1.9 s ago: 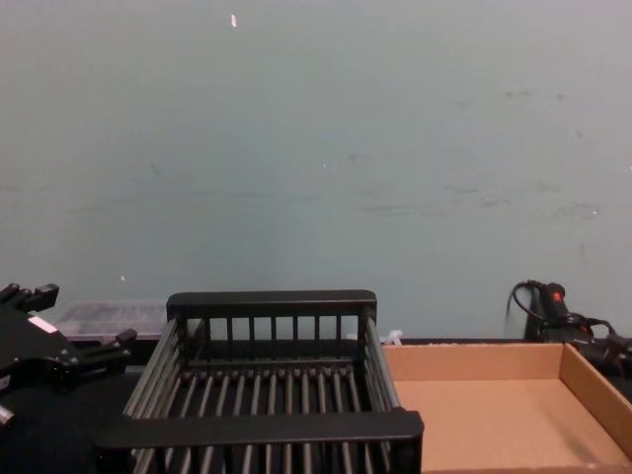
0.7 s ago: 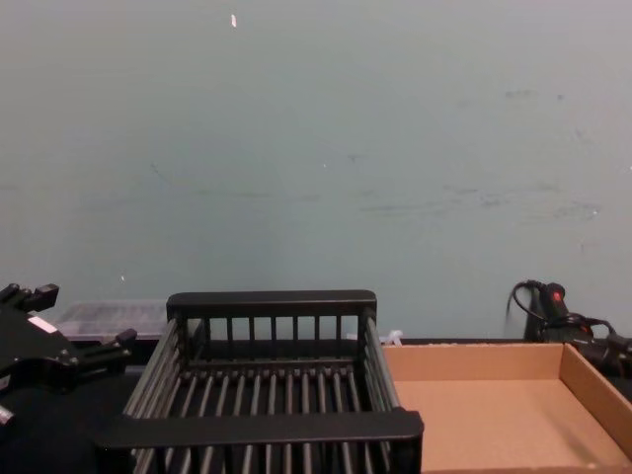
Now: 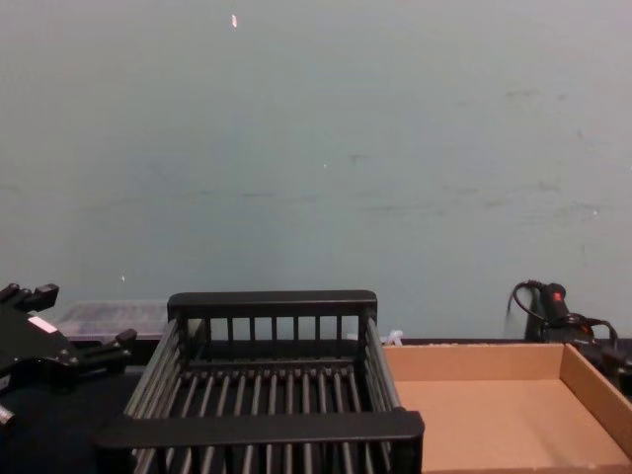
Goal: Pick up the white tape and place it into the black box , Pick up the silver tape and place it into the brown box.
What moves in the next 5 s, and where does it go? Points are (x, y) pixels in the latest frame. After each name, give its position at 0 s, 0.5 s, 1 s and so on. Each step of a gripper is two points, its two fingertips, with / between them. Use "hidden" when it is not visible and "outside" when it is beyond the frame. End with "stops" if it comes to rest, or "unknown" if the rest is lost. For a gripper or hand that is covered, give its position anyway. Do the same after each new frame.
robot's right gripper: (609, 348)/outside (630, 376)/outside outside outside outside outside outside outside outside outside outside

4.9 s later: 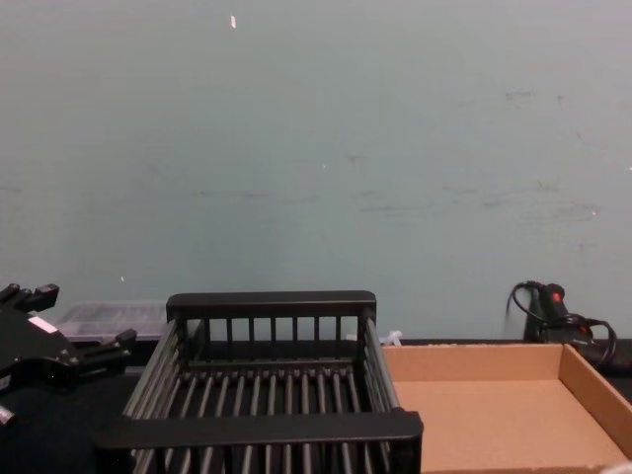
white tape roll: (630, 472) (630, 438) (624, 421) (605, 401) (537, 365) (461, 334) (405, 316) (363, 312) (333, 317) (321, 326) (319, 389)
robot's right gripper: outside outside outside outside (566, 325)/(573, 323) (488, 298)/(496, 296) (437, 276)/(444, 273) (395, 278)/(402, 276) (365, 279)/(373, 277) (350, 283)/(357, 280) (343, 286)/(363, 277)

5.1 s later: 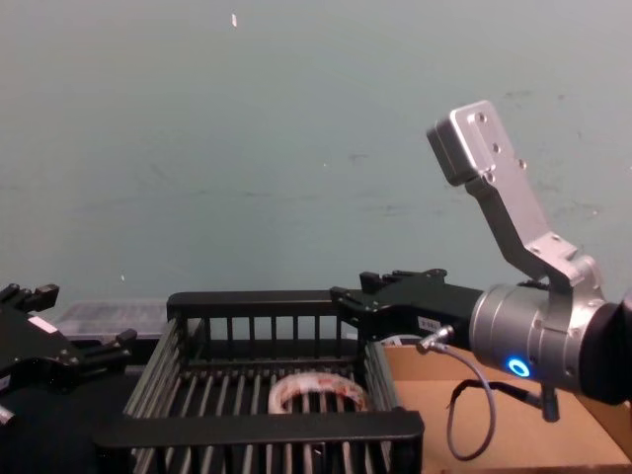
robot's right gripper: (341, 286)/(364, 276) (325, 293)/(378, 270) (328, 295)/(390, 268) (345, 298)/(408, 272) (375, 292)/(441, 268) (426, 302)/(494, 277) (454, 341)/(525, 306) (468, 427)/(539, 379) outside/(521, 458) outside outside

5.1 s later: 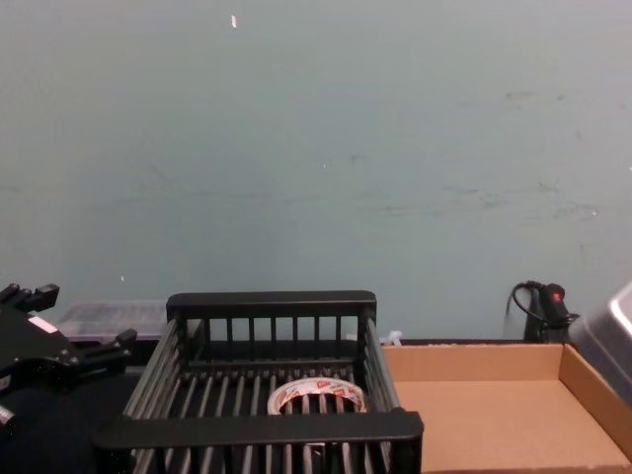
silver tape roll: hidden hidden hidden hidden hidden hidden hidden (451, 472) (489, 426) (524, 387) (565, 364)
robot's right gripper: outside outside outside outside outside outside outside (470, 452)/(482, 443) (503, 395)/(515, 388) (543, 345)/(556, 341) (588, 328)/(601, 325)

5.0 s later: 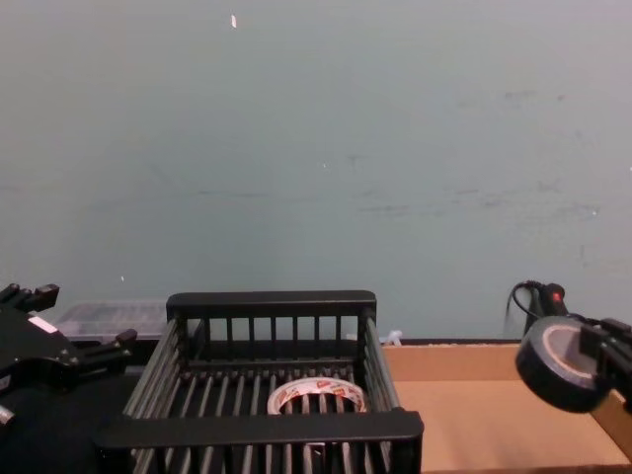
silver tape roll: (565, 364) (569, 358) (540, 369) (515, 376) (503, 377) (503, 385) (507, 427) stops
robot's right gripper: (588, 328)/(601, 325) (591, 326)/(604, 323) (561, 337)/(573, 334) (535, 344)/(546, 341) (520, 346)/(531, 342) (522, 346)/(533, 342) (507, 348)/(544, 337) (490, 346)/(559, 326) (491, 338)/(566, 317) (514, 339)/(598, 318) (527, 349)/(614, 328)

